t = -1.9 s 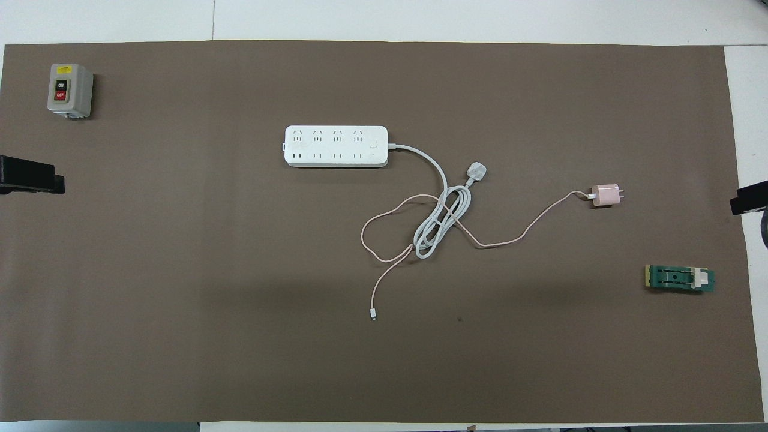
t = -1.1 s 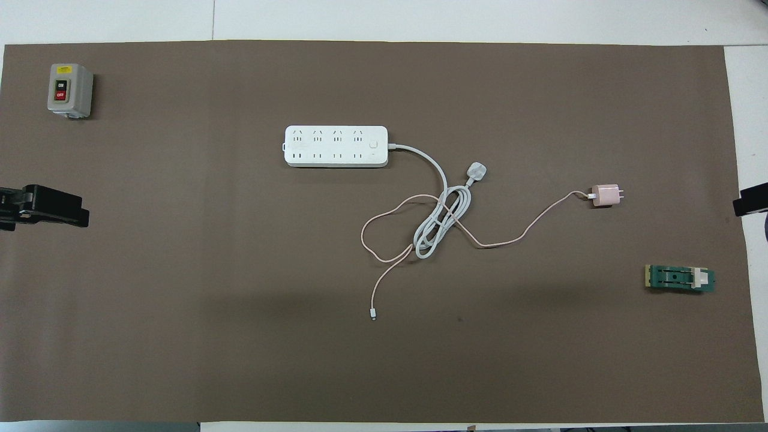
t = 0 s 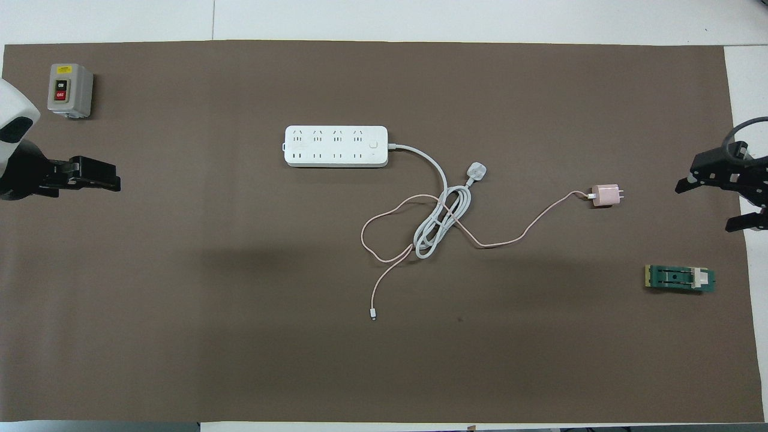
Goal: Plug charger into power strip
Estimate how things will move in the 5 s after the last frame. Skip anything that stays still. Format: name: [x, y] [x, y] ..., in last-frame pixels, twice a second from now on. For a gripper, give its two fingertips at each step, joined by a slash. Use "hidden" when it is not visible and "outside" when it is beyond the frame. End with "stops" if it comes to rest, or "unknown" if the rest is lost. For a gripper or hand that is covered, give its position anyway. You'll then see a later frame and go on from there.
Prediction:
pink charger with cable: [606, 194] [606, 194] [606, 194] [606, 194] [606, 194] [605, 189] [601, 186] [584, 172] [532, 152] [460, 141] [392, 151]
robot's left gripper: [115, 184]/[57, 191] [164, 179]/[127, 190] [223, 171]/[213, 191] [274, 161]/[280, 181] [305, 161]/[313, 177] [333, 167]/[342, 183] [337, 167]/[344, 183] stops
robot's right gripper: [726, 222]/[679, 186] [652, 195]/[642, 146] [617, 202]/[613, 158] [615, 211]/[611, 169] [608, 208]/[606, 167] [600, 205]/[598, 176] [597, 199]/[595, 176] [575, 184]/[572, 160] [525, 168]/[522, 140] [449, 157]/[449, 128] [381, 171]/[381, 142]

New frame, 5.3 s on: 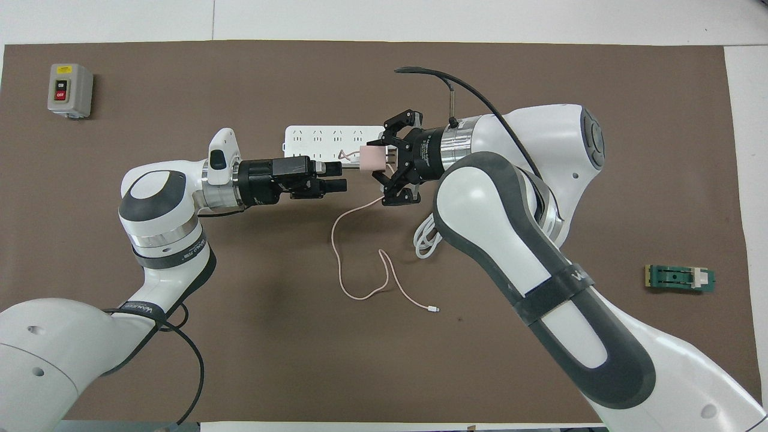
pink charger with cable: [373, 157] [357, 167] [347, 172] [345, 171] [334, 163] [290, 149] [203, 164] [139, 188] [116, 181] [123, 169] [179, 158]
robot's left gripper: [340, 167]/[344, 183] [339, 164]/[344, 178] [338, 163]/[343, 177] [348, 167]/[350, 174] [347, 168]/[349, 173] [295, 130]/[293, 138] [209, 158]/[197, 166] [140, 190]/[123, 197] [127, 170]/[111, 183] [124, 152]/[114, 170] [175, 145]/[173, 164]
robot's right gripper: [370, 175]/[371, 146] [351, 185]/[351, 156] [344, 188]/[343, 160] [344, 188]/[343, 159] [346, 188]/[346, 150] [358, 184]/[360, 133] [416, 155]/[420, 101] [489, 156]/[482, 101] [583, 172]/[551, 129] [675, 173]/[622, 158] [751, 187]/[688, 191]

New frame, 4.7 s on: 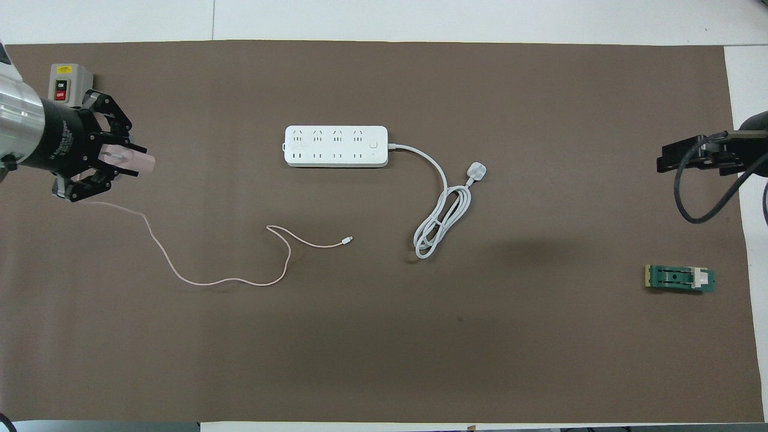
pink charger with cable: [128, 158] [224, 158] [271, 155] [282, 148] [281, 146] [285, 148] [291, 152] stops
robot's left gripper: [139, 151]/[132, 170] [223, 152]/[222, 169] [276, 146]/[277, 162] [282, 142]/[283, 157] [279, 140]/[279, 155] [284, 143]/[284, 157] [289, 146]/[289, 160] stops
robot's right gripper: [722, 167]/[663, 165] [767, 193]/[703, 201] [767, 195]/[703, 203] outside/[712, 210] outside/[714, 210] stops

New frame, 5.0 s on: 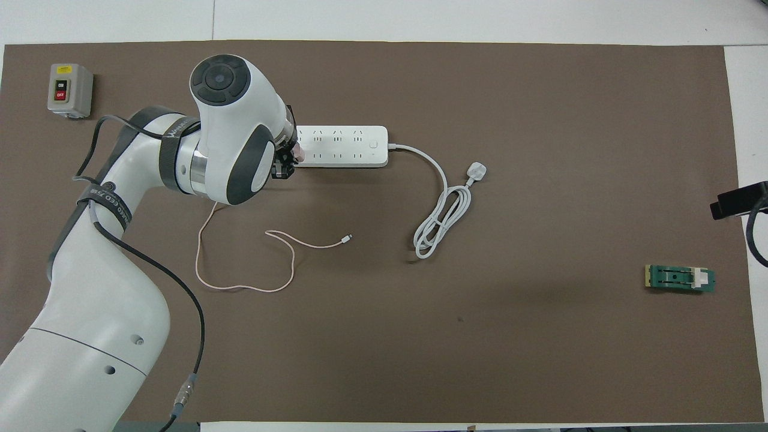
robot's left gripper: [293, 147]/[293, 161] [294, 146]/[293, 160] [295, 146]/[294, 160] [295, 146]/[294, 160] [295, 146]/[294, 160] [296, 147]/[295, 161] [296, 147]/[295, 161] [293, 127]/[291, 157] [259, 97]/[254, 146] [166, 88]/[138, 138] [30, 132]/outside

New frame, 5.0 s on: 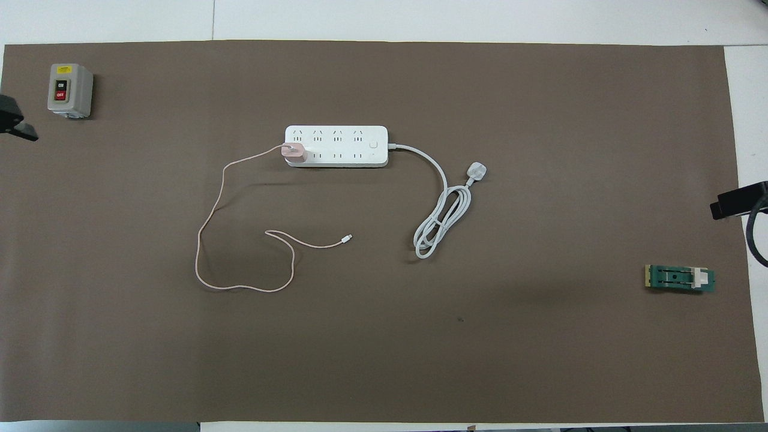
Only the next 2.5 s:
robot's left gripper: [31, 132]/outside [6, 165]/outside [55, 199]/outside [71, 205]/[4, 216] [68, 211]/[3, 212] [67, 190]/[1, 190]

